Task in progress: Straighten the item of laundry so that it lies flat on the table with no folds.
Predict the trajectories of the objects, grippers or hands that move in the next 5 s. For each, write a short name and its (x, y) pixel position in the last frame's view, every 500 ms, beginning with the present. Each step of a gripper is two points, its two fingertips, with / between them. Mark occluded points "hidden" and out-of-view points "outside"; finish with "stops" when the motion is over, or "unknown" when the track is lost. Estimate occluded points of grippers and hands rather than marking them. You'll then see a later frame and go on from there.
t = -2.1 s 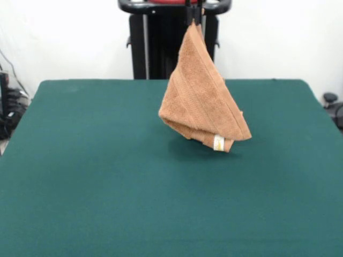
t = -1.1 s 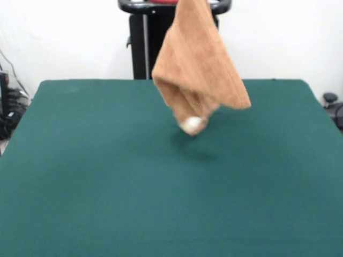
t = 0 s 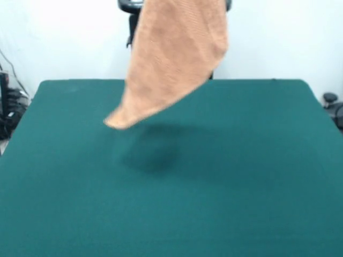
orange towel: (173, 48) (223, 43) (197, 41) (219, 42) (175, 52) (139, 46) (139, 48) (106, 44) (134, 61) (118, 85) (130, 99)
gripper: outside outside outside outside outside outside outside outside outside outside (135, 12)/(135, 12)

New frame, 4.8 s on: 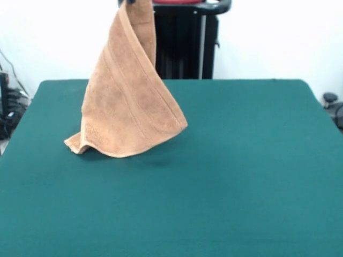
orange towel: (128, 98) (134, 102) (148, 109) (149, 120) (146, 131) (144, 134) (162, 134) (203, 133) (218, 135) (206, 139) (179, 133)
gripper: (128, 4)/(128, 4) (151, 18)/(151, 18) (196, 33)/(196, 33) (228, 62)/(228, 62) (215, 107)/(215, 107) (211, 121)/(211, 121) (236, 107)/(236, 107) (296, 74)/(296, 74) (293, 72)/(293, 72) (233, 92)/(233, 92) (124, 103)/(124, 103)

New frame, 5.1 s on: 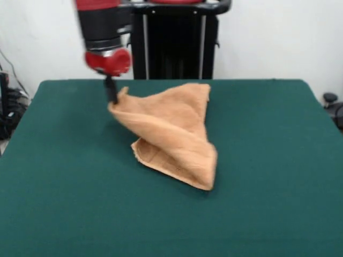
orange towel: (173, 132) (153, 128) (150, 131) (146, 134) (126, 127) (94, 130) (69, 136) (59, 141) (54, 145) (52, 148) (59, 148)
gripper: (113, 104)/(113, 104) (97, 105)/(97, 105) (96, 111)/(96, 111) (87, 113)/(87, 113) (59, 78)/(59, 78) (19, 65)/(19, 65) outside outside outside outside (21, 77)/(21, 77)

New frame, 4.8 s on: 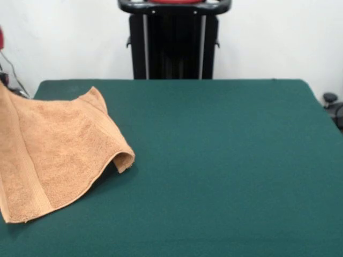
orange towel: (51, 149) (71, 148) (84, 145) (104, 142) (147, 136) (181, 136) (193, 139) (199, 143) (204, 149) (214, 156) (220, 160)
gripper: outside (68, 73)/(68, 73) (105, 70)/(105, 70) (141, 73)/(141, 73) (204, 74)/(204, 74) (235, 79)/(235, 79) (249, 96)/(249, 96) (259, 106)/(259, 106) (271, 110)/(271, 110) (296, 116)/(296, 116) (315, 125)/(315, 125)

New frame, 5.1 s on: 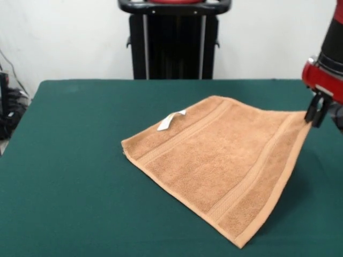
orange towel: (220, 161) (215, 163) (209, 164) (207, 163) (210, 163) (212, 163) (207, 163) (209, 163) (211, 163) (213, 162) (217, 159)
gripper: (314, 126)/(314, 126) (280, 133)/(280, 133) (244, 132)/(244, 132) (232, 127)/(232, 127) (264, 131)/(264, 131) (276, 124)/(276, 124) (233, 122)/(233, 122) (239, 124)/(239, 124) (255, 122)/(255, 122) (269, 121)/(269, 121) (304, 119)/(304, 119)

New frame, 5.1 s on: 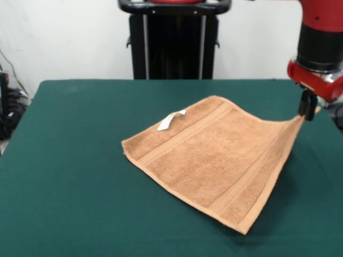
orange towel: (218, 158) (220, 163) (224, 165) stops
gripper: (307, 119)/(307, 119) (302, 123)/(294, 117) (296, 125)/(282, 114) (292, 124)/(278, 113) (281, 123)/(268, 111) (249, 118)/(239, 106) (229, 113)/(221, 100) (224, 110)/(215, 98) (227, 102)/(218, 90) stops

